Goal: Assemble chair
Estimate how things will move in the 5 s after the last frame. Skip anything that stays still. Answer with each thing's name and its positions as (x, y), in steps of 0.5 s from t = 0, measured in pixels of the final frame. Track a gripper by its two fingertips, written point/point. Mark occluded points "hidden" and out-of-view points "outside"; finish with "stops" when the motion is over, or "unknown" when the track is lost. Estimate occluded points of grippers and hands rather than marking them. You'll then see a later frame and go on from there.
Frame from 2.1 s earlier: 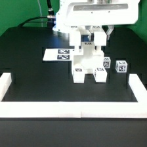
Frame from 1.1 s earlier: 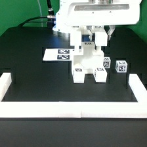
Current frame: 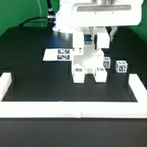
white chair backrest with rear legs: (90, 35) (90, 34) (90, 34) (90, 35) (91, 34) (92, 33) (91, 32) (90, 33) (89, 33) (88, 34) (87, 34)
gripper: (97, 41)/(107, 41) (97, 41)/(107, 41) (98, 41)/(108, 41) (97, 41)/(107, 41) (99, 41)/(109, 41) (100, 40)/(109, 40) (99, 39)/(109, 38) (100, 39)/(109, 38) (97, 40)/(107, 39) (97, 40)/(106, 40) (95, 41)/(105, 40)

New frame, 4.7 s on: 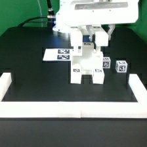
white chair backrest with rear legs: (88, 34) (87, 34) (87, 35) (87, 36) (86, 40) (85, 46) (85, 48) stops
white chair seat with front legs: (87, 64) (87, 64) (87, 64) (87, 64) (85, 64) (85, 64) stops
gripper: (95, 40)/(105, 40) (95, 41)/(105, 40) (95, 41)/(105, 41) (94, 42)/(104, 41) (93, 46)/(103, 46) (91, 55)/(101, 55) (91, 56)/(101, 56) (88, 56)/(105, 56) (85, 56)/(107, 56) (86, 52)/(108, 52) (92, 37)/(115, 36)

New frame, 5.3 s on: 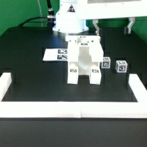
gripper: (101, 35)/(124, 34) (115, 40)/(137, 40) (115, 42)/(137, 41) (117, 50)/(138, 50) (117, 57)/(138, 57) (119, 58)/(140, 58) (121, 57)/(141, 57) (131, 55)/outside (130, 51)/outside (130, 48)/outside (119, 46)/(137, 46)

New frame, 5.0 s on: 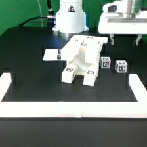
white chair backrest with rear legs: (83, 48) (82, 49) (80, 51) (75, 54) (66, 60) (59, 63) (55, 64) stops
white chair seat with front legs: (82, 65) (79, 67) (77, 68) (71, 72) (62, 79) (54, 83) (50, 84) stops
gripper: (119, 46)/(137, 46) (108, 45)/(126, 45) (105, 47)/(123, 47) (101, 47)/(119, 47) (91, 51)/(110, 51) (87, 53)/(106, 52) (89, 55)/(109, 54) (104, 55)/(124, 55) (106, 57)/(126, 58) (113, 65)/(133, 65) (116, 67)/(134, 67)

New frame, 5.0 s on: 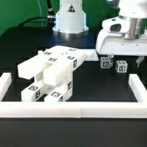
white cube nut with markers: (122, 66) (120, 67) (119, 66) (114, 58) (110, 50) (103, 42) (98, 40) (84, 40) (76, 43) (69, 45) (61, 47)
gripper: (116, 67)/(134, 67) (118, 67)/(128, 68) (115, 67)/(123, 68) (107, 54)/(116, 54) (104, 48)/(114, 48) (97, 41)/(107, 41) (95, 41)/(105, 41) (78, 41)/(89, 41) (69, 45)/(80, 44) (63, 47)/(74, 46) (52, 50)/(64, 48)

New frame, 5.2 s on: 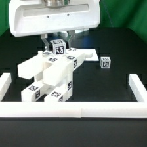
white cube nut with markers: (58, 47) (62, 49) (64, 50) (62, 51) (63, 51) (63, 52) (63, 53) stops
gripper: (52, 50)/(63, 48) (54, 52)/(65, 50) (57, 53)/(68, 52) (56, 53)/(68, 52) (56, 53)/(68, 52) (57, 54)/(68, 53) (56, 55)/(67, 54) (56, 55)/(67, 54) (56, 55)/(67, 54) (56, 54)/(68, 55) (57, 54)/(67, 55)

